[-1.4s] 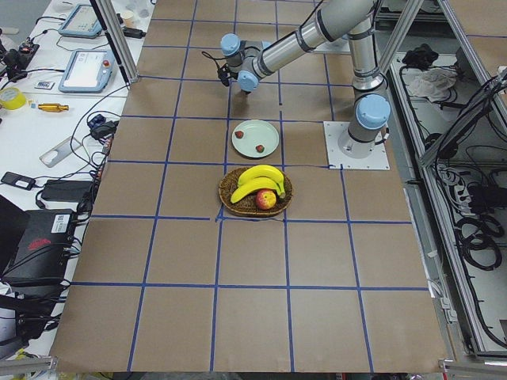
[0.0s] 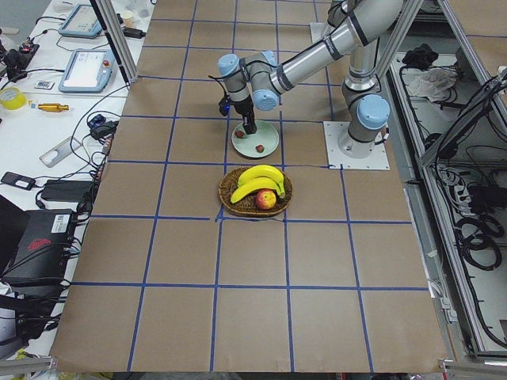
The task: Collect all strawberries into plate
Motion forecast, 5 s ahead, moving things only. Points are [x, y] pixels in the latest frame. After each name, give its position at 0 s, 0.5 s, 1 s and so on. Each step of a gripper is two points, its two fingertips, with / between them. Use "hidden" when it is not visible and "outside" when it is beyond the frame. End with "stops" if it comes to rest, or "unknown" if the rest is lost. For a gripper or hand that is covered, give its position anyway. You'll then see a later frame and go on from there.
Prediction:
small red strawberry: [251, 131] [267, 141] stops
black robot gripper: [249, 134]/[254, 132] [247, 128]/[245, 124] [241, 90]/[241, 85] [238, 72]/[239, 67] [236, 61]/[237, 56] [234, 53]/[235, 49] [233, 54]/[235, 50] [234, 56]/[235, 52] stops

